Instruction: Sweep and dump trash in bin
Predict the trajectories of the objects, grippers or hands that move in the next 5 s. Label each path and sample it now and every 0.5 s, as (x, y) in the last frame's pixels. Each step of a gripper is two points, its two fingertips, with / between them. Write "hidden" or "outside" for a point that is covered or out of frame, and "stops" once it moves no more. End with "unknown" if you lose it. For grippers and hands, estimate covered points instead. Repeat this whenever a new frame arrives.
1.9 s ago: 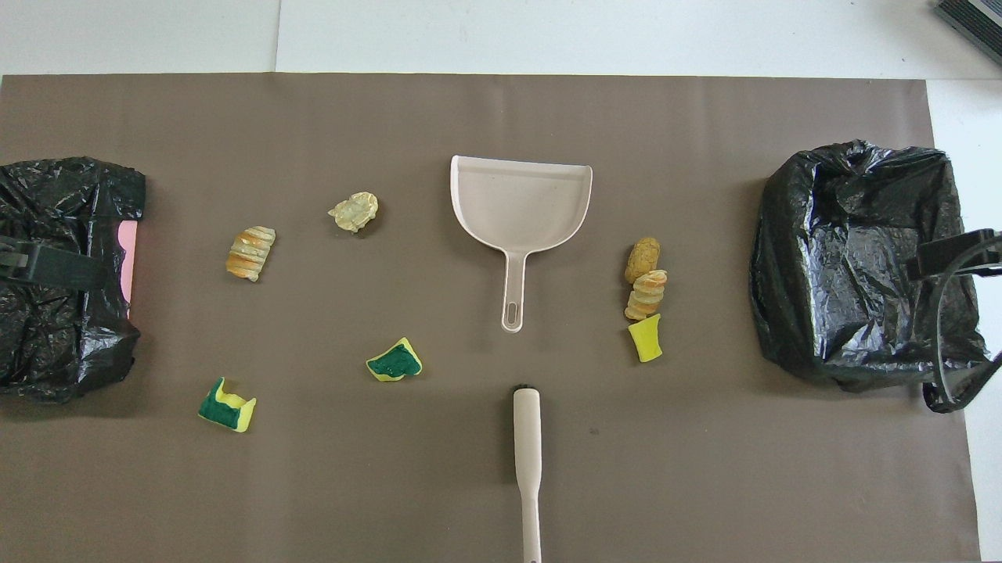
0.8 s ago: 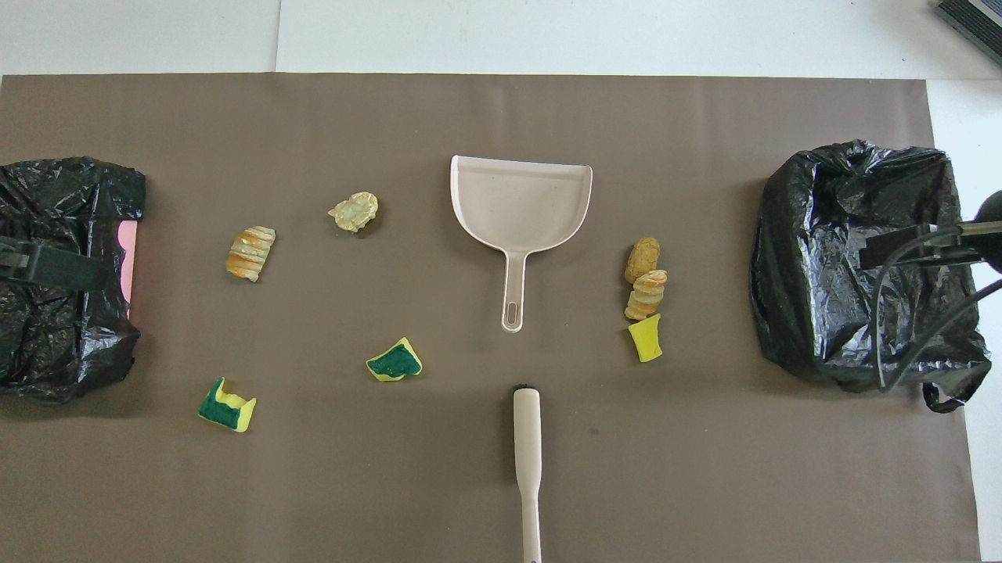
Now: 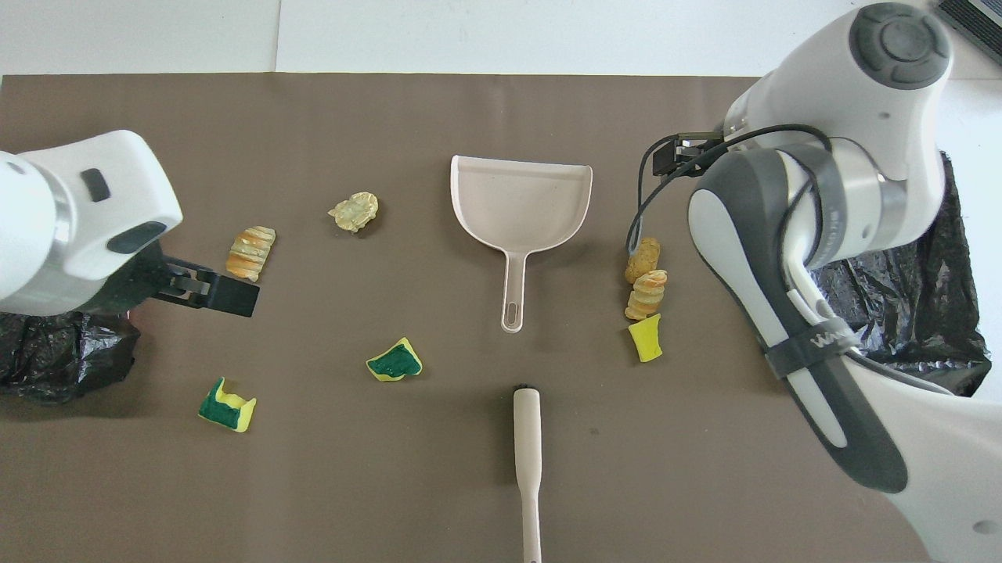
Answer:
beige dustpan: (520, 219) (520, 219) (520, 219) (520, 219) (520, 220) (520, 214) (555, 191) (603, 197) (609, 251) (566, 298) (516, 313)
beige hand brush: (529, 475) (529, 475) (529, 475) (529, 475) (529, 475) (529, 475) (533, 475) (507, 438) (414, 357) (261, 278) (194, 256)
robot's left gripper: (244, 298)/(160, 276) (424, 370)/(352, 348) (529, 469)/(466, 447) (555, 528)/(494, 506) (558, 550)/(500, 530) (547, 546)/(503, 533) (541, 534)/(516, 527) (523, 505)/(506, 502) (429, 399)/(411, 400) (275, 317)/(256, 321) (194, 291)/(175, 293)
robot's right gripper: (730, 177)/(666, 175) (620, 215)/(562, 209) (574, 236)/(516, 232) (543, 264)/(486, 265) (545, 283)/(494, 284) (530, 285)/(511, 284) (595, 251)/(575, 257) (704, 246)/(689, 261) (721, 284)/(714, 303) (653, 316)/(648, 336) (595, 332)/(590, 350)

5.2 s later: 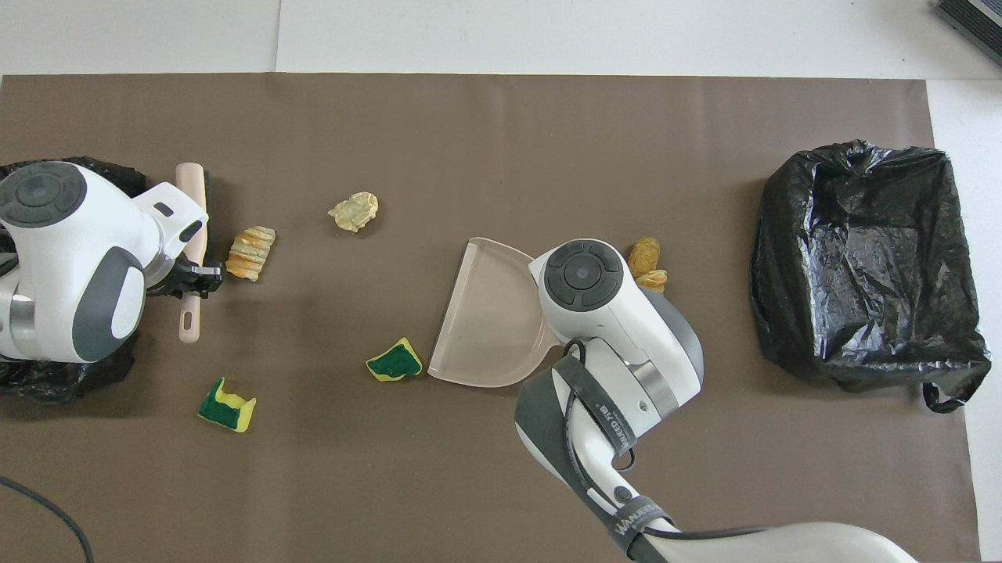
beige hand brush: (191, 250) (256, 253) (314, 267) (364, 283) (424, 317) (423, 336) (384, 345) (343, 380) (320, 408) (380, 395) (428, 370)
striped bread piece: (250, 253) (289, 255) (350, 271) (399, 287) hidden hidden (508, 351) (514, 358) stops
pale bread chunk: (354, 211) (354, 211) (375, 212) (418, 218) (457, 239) (476, 254) (483, 262) (478, 272) stops
green and yellow sponge piece: (394, 361) (394, 361) (394, 361) (394, 361) hidden hidden (394, 361) (394, 361) (394, 361) (433, 362) (473, 361)
robot's left gripper: (201, 290)/(183, 291) (258, 294)/(241, 292) (303, 306)/(287, 302) (356, 321)/(340, 316) (413, 357)/(399, 349) (434, 372)/(419, 364) (375, 392)/(358, 386) (345, 423)/(326, 422) (334, 446)/(317, 450) (405, 441)/(389, 444) (453, 397)/(437, 397)

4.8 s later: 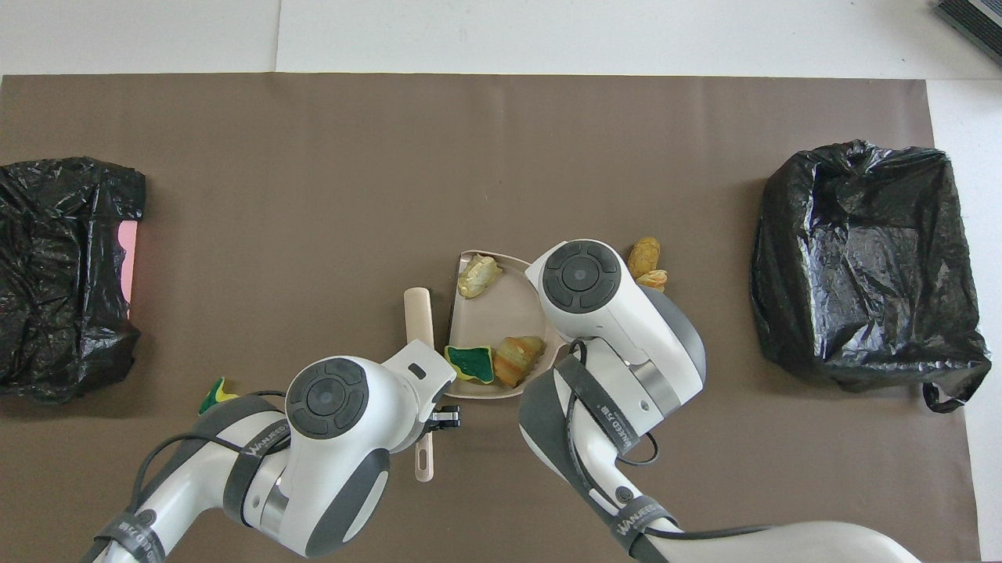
beige hand brush: (421, 382) (437, 355) (332, 332) (234, 396) (170, 452) (174, 460) (216, 417) (299, 354) (364, 339) (345, 323) (363, 353)
notched green and yellow sponge piece: (227, 407) hidden hidden hidden (227, 407) (231, 405) (254, 394) (336, 333) (404, 330) stops
robot's left gripper: (435, 420)/(419, 421) (449, 396)/(432, 397) (344, 374)/(326, 377) (230, 431)/(209, 436) (185, 499)/(163, 507) (190, 508)/(170, 515) (238, 456)/(220, 463) (321, 388)/(306, 395) (391, 386)/(375, 389) (365, 358)/(349, 361) (369, 395)/(354, 397)

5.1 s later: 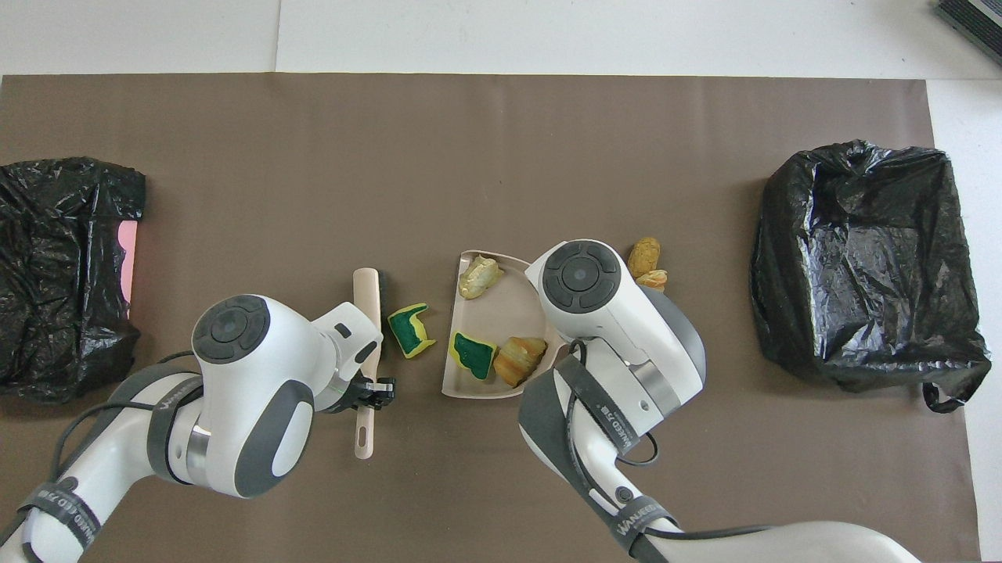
beige dustpan: (507, 325) (507, 325) (507, 325) (517, 322) (554, 308) (662, 272) (859, 238) (918, 252) (940, 269) (949, 273) (960, 270)
beige hand brush: (366, 358) (448, 387) (443, 376) (423, 377) (414, 401) (467, 475) (480, 492) (485, 491) stops
striped bread piece: (520, 360) (528, 354) (531, 345) (541, 339) (578, 328) (680, 301) (872, 274) (943, 278) (920, 289) (894, 295) (902, 320)
pale bread chunk: (479, 277) (482, 277) (480, 276) (492, 273) (531, 258) (640, 210) (847, 172) (887, 198) (857, 236) (827, 246) (825, 247)
green and yellow sponge piece: (473, 355) (499, 363) (522, 363) (541, 360) (578, 350) (690, 324) (893, 296) (946, 310) (868, 314) (842, 311) (849, 311)
notched green and yellow sponge piece: (412, 330) (483, 350) (481, 336) (481, 327) (509, 315) (608, 274) (806, 238) (870, 265) (869, 289) (849, 285) (846, 286)
robot's left gripper: (376, 399)/(360, 400) (454, 431)/(438, 429) (469, 420)/(452, 420) (429, 417)/(412, 417) (428, 446)/(410, 447) (482, 540)/(464, 542) outside (502, 561)/outside (502, 557)/(485, 559) (507, 541)/(471, 545) (512, 451)/(447, 448)
robot's right gripper: (597, 327)/(594, 346) (597, 327)/(595, 346) (597, 327)/(595, 346) (601, 329)/(599, 348) (653, 314)/(650, 334) (775, 296)/(769, 318) (996, 276)/(987, 298) outside outside outside outside

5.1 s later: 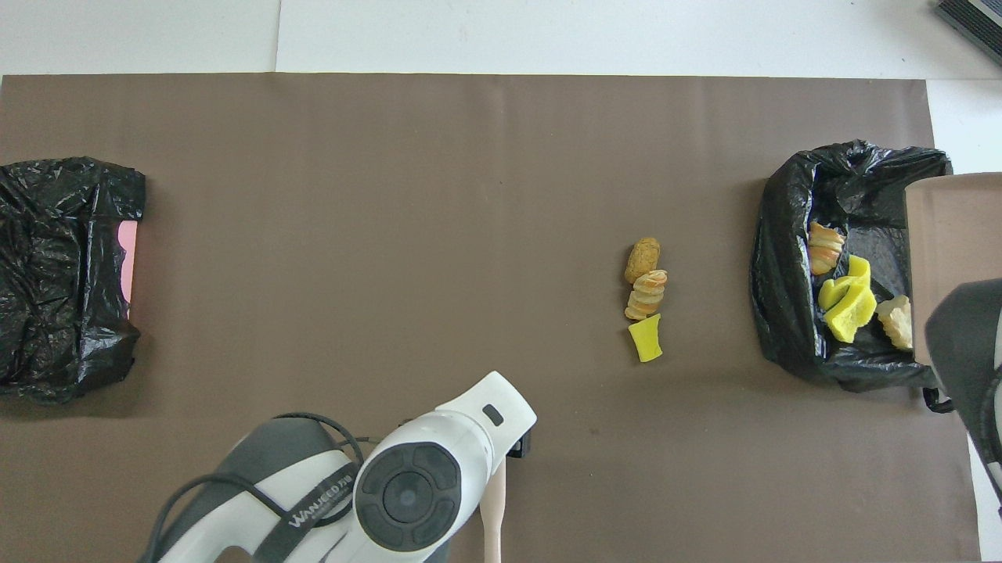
beige dustpan: (961, 269) (839, 221) (696, 192) (564, 197) (495, 214) (483, 234) stops
robot's left gripper: (505, 431)/(439, 426) (363, 309)/(284, 293) (139, 271)/(44, 247) (103, 264)/(5, 242) (95, 265)/outside (90, 276)/outside (87, 277)/outside (72, 275)/outside (72, 275)/outside (72, 275)/outside (96, 266)/outside
robot's right gripper: outside (979, 251)/(965, 276) (760, 286)/(737, 297) (568, 273)/(547, 272) (490, 298)/(471, 295) (487, 312)/(461, 309) (524, 328)/(462, 323) (550, 456)/(481, 456) (525, 537)/(460, 540) (529, 561)/outside (498, 550)/(482, 551)

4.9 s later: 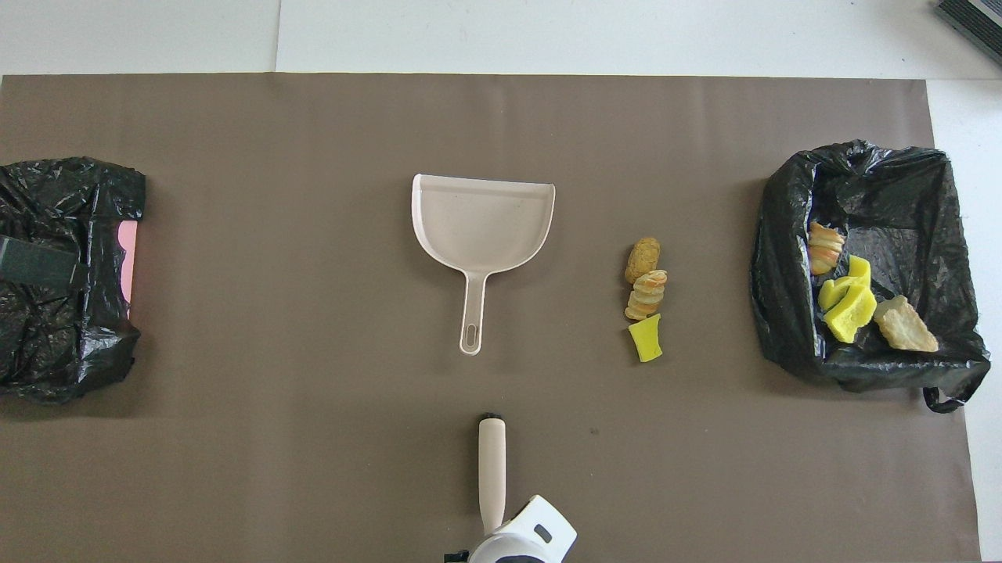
beige dustpan: (482, 238) (482, 238) (482, 238) (482, 238) (482, 238) (477, 223) (451, 215) (424, 219) (427, 258) (433, 293) (437, 314)
beige hand brush: (492, 488) (510, 469) (651, 393) (725, 343) (707, 342) (668, 339) (692, 333) (716, 328) (639, 333) (556, 338) (499, 341)
golden brown nugget: (642, 260) (642, 260) (642, 260) (642, 260) (642, 260) (627, 251) (623, 250) (623, 252) (576, 255) (517, 259) (485, 253)
striped croissant piece: (645, 294) (645, 294) (645, 294) (645, 294) (645, 294) (624, 295) (618, 296) (618, 296) (577, 298) (515, 300) (429, 296)
robot's left gripper: (77, 275)/outside (244, 244)/(158, 233) (408, 257)/(343, 245) (488, 287)/(432, 272) (496, 308)/(446, 297) (474, 286)/(456, 283) (421, 260)/(404, 253) (369, 273)/(356, 259) (356, 287)/(349, 270) (367, 318)/(365, 299) (363, 338)/(361, 319)
robot's right gripper: (509, 554)/(482, 555) (521, 518)/(504, 518) (651, 440)/(633, 439) (749, 371)/(732, 373) (728, 375)/(712, 378) (680, 375)/(664, 378) (733, 363)/(716, 364) (733, 360)/(717, 362) (661, 364)/(645, 366) (564, 377)/(549, 378) (498, 381)/(484, 378)

